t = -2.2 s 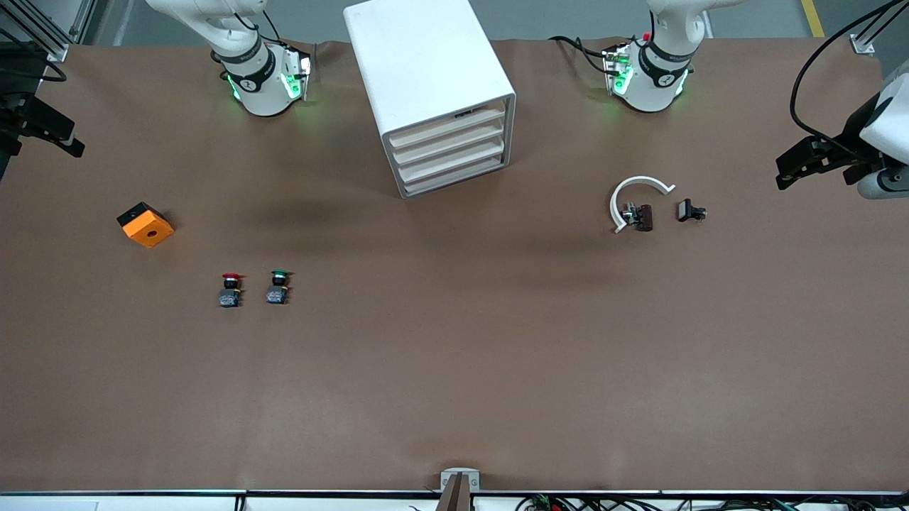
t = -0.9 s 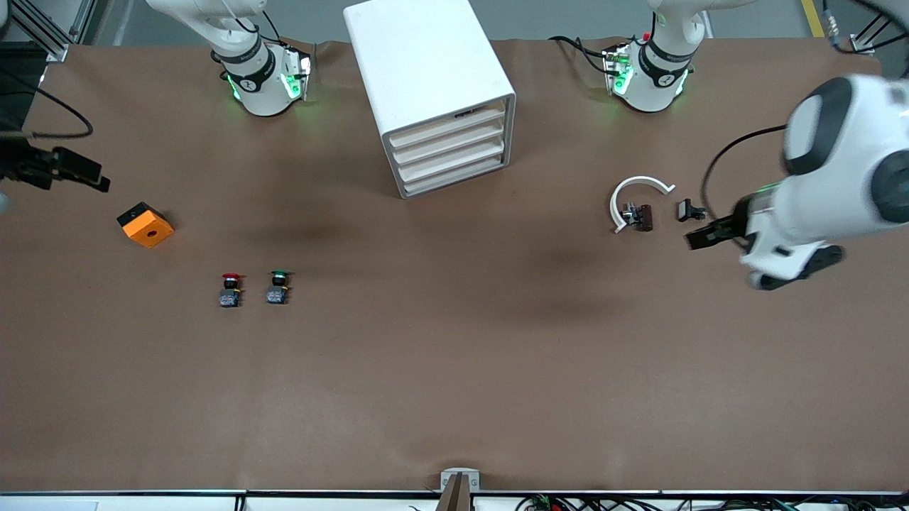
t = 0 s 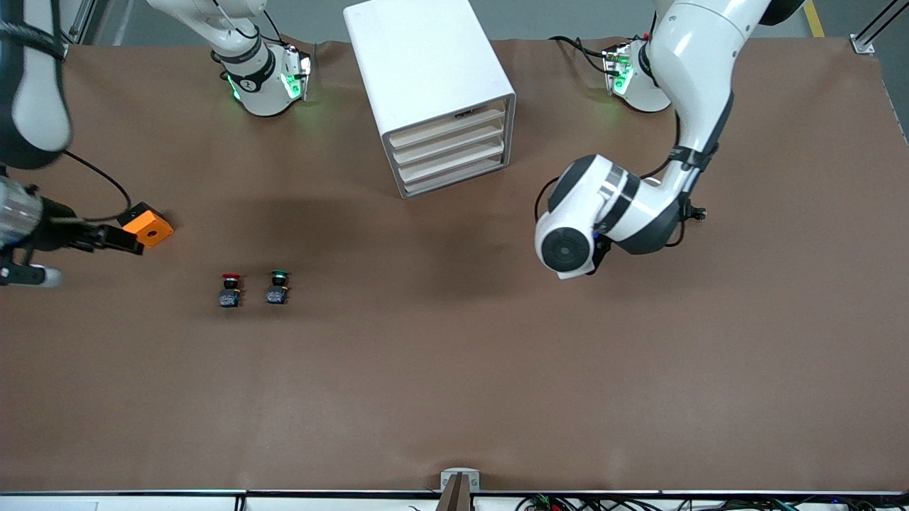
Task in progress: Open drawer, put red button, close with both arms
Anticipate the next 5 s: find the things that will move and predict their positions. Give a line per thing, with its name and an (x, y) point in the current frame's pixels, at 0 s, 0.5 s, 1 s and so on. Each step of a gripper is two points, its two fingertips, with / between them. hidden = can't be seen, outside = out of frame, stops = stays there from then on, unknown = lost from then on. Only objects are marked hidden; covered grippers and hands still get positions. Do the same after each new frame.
red push button: (230, 290) (230, 290) (230, 290) (230, 290) (230, 290) (230, 290) (230, 290) (230, 290) (224, 285) (237, 266) (279, 236)
white drawer: (433, 104) (433, 104) (433, 104) (433, 104) (433, 104) (433, 104) (433, 104) (433, 104) (439, 117) (448, 143) (456, 163)
robot's left gripper: (550, 231)/(567, 195) (531, 217)/(543, 181) (495, 199)/(505, 163) (479, 191)/(488, 157) (463, 185)/(464, 155) (455, 173)/(452, 150) (450, 162)/(446, 144) (444, 146)/(442, 141) (448, 154)/(446, 150) (460, 191)/(459, 187) (469, 220)/(466, 210)
robot's right gripper: (94, 247)/(139, 249) (149, 279)/(189, 281) (181, 298)/(219, 299) (199, 302)/(235, 303) (205, 295)/(240, 297) (222, 295)/(245, 297) (226, 295)/(242, 297) (225, 295)/(241, 297) (215, 292)/(231, 297) (220, 270)/(237, 279) (269, 233)/(283, 247)

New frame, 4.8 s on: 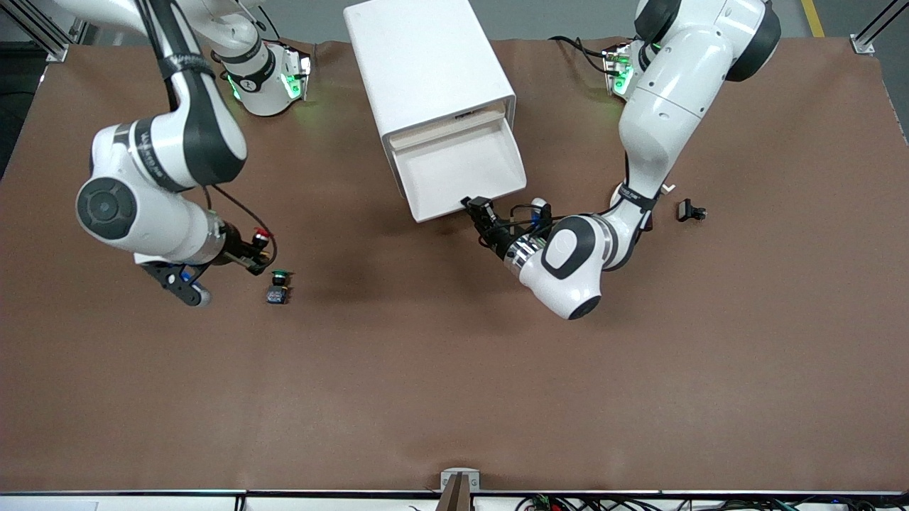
red push button: (257, 250) (317, 214) (395, 181) (456, 177) (484, 181) (491, 185) (491, 186) hidden hidden hidden hidden
white drawer: (454, 159) (459, 169) (459, 169) (459, 169) (459, 169) (459, 169) (459, 169) (459, 169) (459, 169) (454, 157) (442, 127)
robot's left gripper: (464, 204)/(463, 200) (471, 235)/(466, 212) (517, 276)/(512, 239) (602, 307)/(598, 265) (635, 310)/(652, 266) (615, 301)/(650, 272) (545, 294)/(580, 274) (506, 258)/(541, 246) (492, 236)/(528, 226) (468, 215)/(504, 205) (448, 191)/(483, 180)
robot's right gripper: (250, 249)/(265, 260) (306, 214)/(319, 230) (385, 173)/(394, 191) (444, 172)/(448, 190) (475, 176)/(476, 193) (483, 180)/(484, 196) (484, 180)/(485, 197) (484, 167)/(489, 203) (447, 158)/(475, 189) (389, 177)/(431, 195) (299, 230)/(347, 237)

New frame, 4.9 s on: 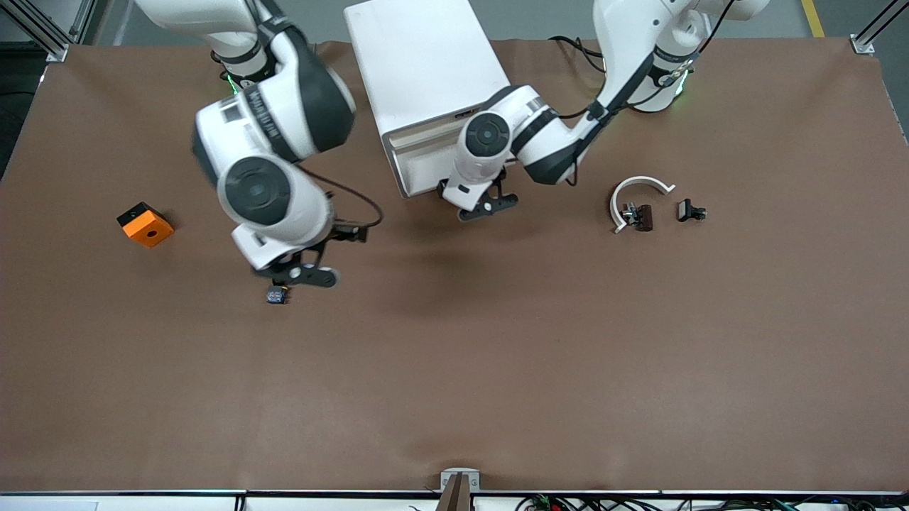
white drawer: (443, 131) (433, 105) stops
robot's left gripper: (451, 194)/(485, 183) (435, 172)/(469, 161) (432, 168)/(465, 155) (448, 214)/(482, 195) (532, 294)/(562, 266) (631, 320)/(668, 295) (696, 299)/(741, 276) (751, 223)/(804, 202) (797, 188)/(858, 173) (790, 162)/(852, 153) (770, 149)/(831, 143)
robot's right gripper: (307, 226)/(355, 234) (218, 264)/(267, 264) (115, 247)/(169, 246) (77, 222)/(136, 222) (52, 213)/(112, 215) (24, 183)/(89, 187) (38, 168)/(100, 170) (51, 163)/(109, 163) (49, 156)/(105, 157) (48, 154)/(105, 155) (42, 155)/(98, 157)

